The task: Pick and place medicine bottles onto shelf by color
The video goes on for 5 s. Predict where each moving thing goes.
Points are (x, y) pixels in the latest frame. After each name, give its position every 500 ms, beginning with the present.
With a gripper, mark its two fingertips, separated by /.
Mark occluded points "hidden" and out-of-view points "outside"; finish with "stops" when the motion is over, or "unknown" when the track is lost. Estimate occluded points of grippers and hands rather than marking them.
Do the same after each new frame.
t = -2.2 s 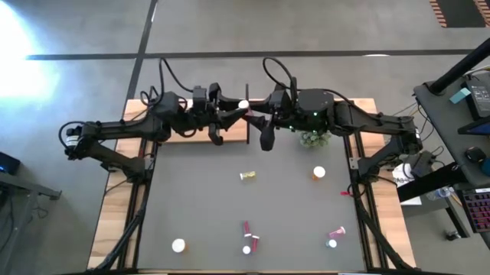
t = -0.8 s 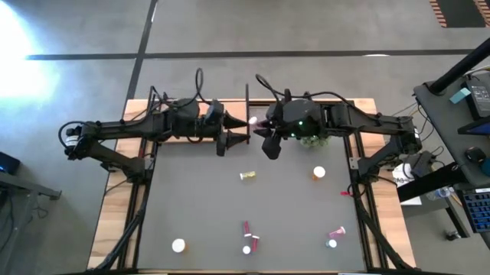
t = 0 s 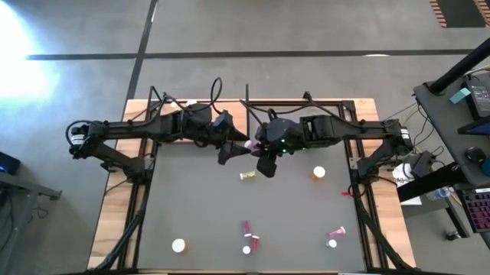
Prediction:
pink medicine bottle: (253, 147) (252, 146) (252, 147) (252, 147) (252, 147) (240, 141) hidden hidden hidden hidden hidden
robot's left gripper: (250, 140)/(251, 151) (250, 142)/(251, 150) (250, 144)/(251, 149) (250, 145)/(251, 149) (250, 145)/(251, 149) (236, 138)/(238, 141) (219, 119)/(221, 122) (213, 110)/(216, 113) (209, 108)/(213, 111) stops
robot's right gripper: (251, 153)/(252, 148) (250, 152)/(251, 147) (250, 153)/(251, 148) (250, 153)/(251, 148) (256, 155)/(259, 144) (271, 148)/(275, 138) (274, 150)/(279, 140) stops

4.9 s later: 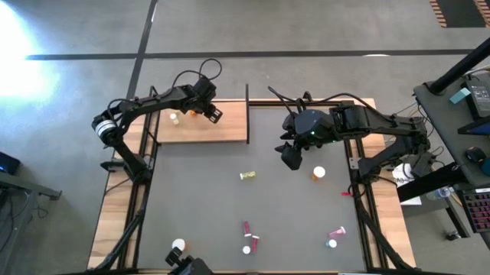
robot's left gripper: (207, 107)/(211, 109) (206, 106)/(212, 110) (206, 104)/(213, 108) (209, 100)/(216, 103) (223, 99)/(228, 104) (232, 100)/(236, 106) (232, 102)/(235, 108) (232, 109)/(233, 117) (234, 132)/(232, 140) (236, 165)/(233, 173) (235, 173)/(232, 181)
robot's right gripper: (274, 149)/(279, 139) (274, 149)/(279, 139) (275, 149)/(280, 139) (281, 153)/(287, 144) (294, 177)/(301, 169) (309, 214)/(319, 211) (311, 246)/(323, 246) (326, 262)/(339, 261) (332, 255)/(343, 250) (334, 256)/(344, 250) (334, 259)/(344, 252)

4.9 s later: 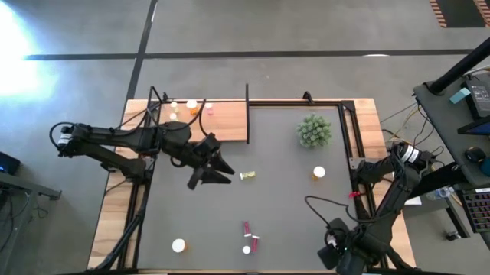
robot's left gripper: (235, 174)/(232, 181) (236, 172)/(234, 180) (238, 172)/(236, 180) (239, 172)/(237, 180) (239, 172)/(237, 180) (238, 172)/(235, 180) (225, 164)/(222, 172) (217, 150)/(214, 159) stops
robot's right gripper: (335, 259)/(345, 253) (332, 259)/(341, 252) (328, 255)/(336, 250) (329, 252)/(334, 249) (323, 246)/(328, 242) (294, 210)/(299, 206) (256, 176)/(260, 173) (242, 169)/(246, 165) (232, 170)/(236, 166) (230, 173)/(234, 169) (231, 174)/(234, 169)

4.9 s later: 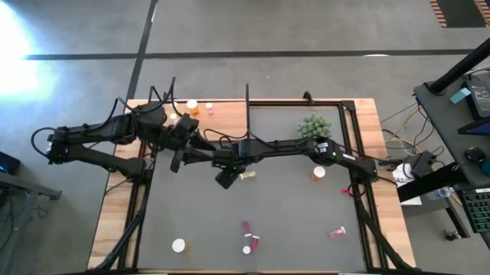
robot's left gripper: (216, 150)/(214, 158) (216, 150)/(214, 158) (216, 150)/(214, 158) (216, 150)/(214, 158) (217, 147)/(215, 156) (224, 148)/(225, 157) (229, 150)/(230, 159) (233, 159)/(234, 168) (235, 163)/(236, 172) stops
robot's right gripper: (230, 173)/(234, 169) (231, 174)/(235, 170) (231, 174)/(235, 170) (230, 175)/(236, 168) (236, 171)/(241, 162) (259, 168)/(263, 158) (283, 176)/(287, 166) (283, 183)/(287, 174) (289, 185)/(294, 177) stops

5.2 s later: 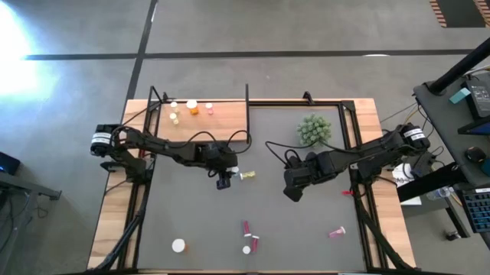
blue medicine bottle: (236, 172) (237, 173) (237, 161) (227, 128) (220, 116) (226, 112) stops
robot's left gripper: (234, 165)/(235, 173) (235, 168)/(236, 173) (236, 156)/(236, 161) (225, 124)/(227, 129) (219, 112)/(222, 116) (225, 108)/(228, 112) (222, 106)/(224, 110) (221, 107)/(224, 111) (220, 107)/(223, 111) (220, 105)/(224, 110) (221, 102)/(225, 107)

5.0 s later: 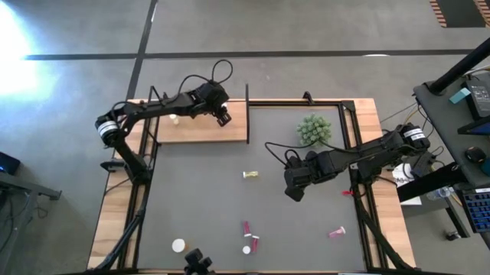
yellow medicine bottle: (250, 174) (250, 174) (250, 174) (250, 174) (250, 174) (250, 174) (250, 174) (250, 173) (250, 160) stops
robot's left gripper: (221, 102)/(225, 107) (225, 101)/(229, 106) (231, 138)/(233, 145) (225, 154)/(229, 160) (221, 161)/(225, 166) (215, 156)/(218, 162) (216, 158)/(219, 164) (214, 163)/(218, 169) (223, 166)/(226, 171) (230, 161)/(234, 169) (237, 158)/(240, 167)
robot's right gripper: (290, 184)/(295, 176) (288, 184)/(293, 177) (273, 186)/(279, 179) (261, 189)/(261, 178) (252, 183)/(252, 173) (251, 179)/(252, 170) (251, 177)/(253, 170) (251, 176)/(252, 172) (252, 165)/(253, 160) (256, 160)/(257, 156) (256, 167)/(257, 162)

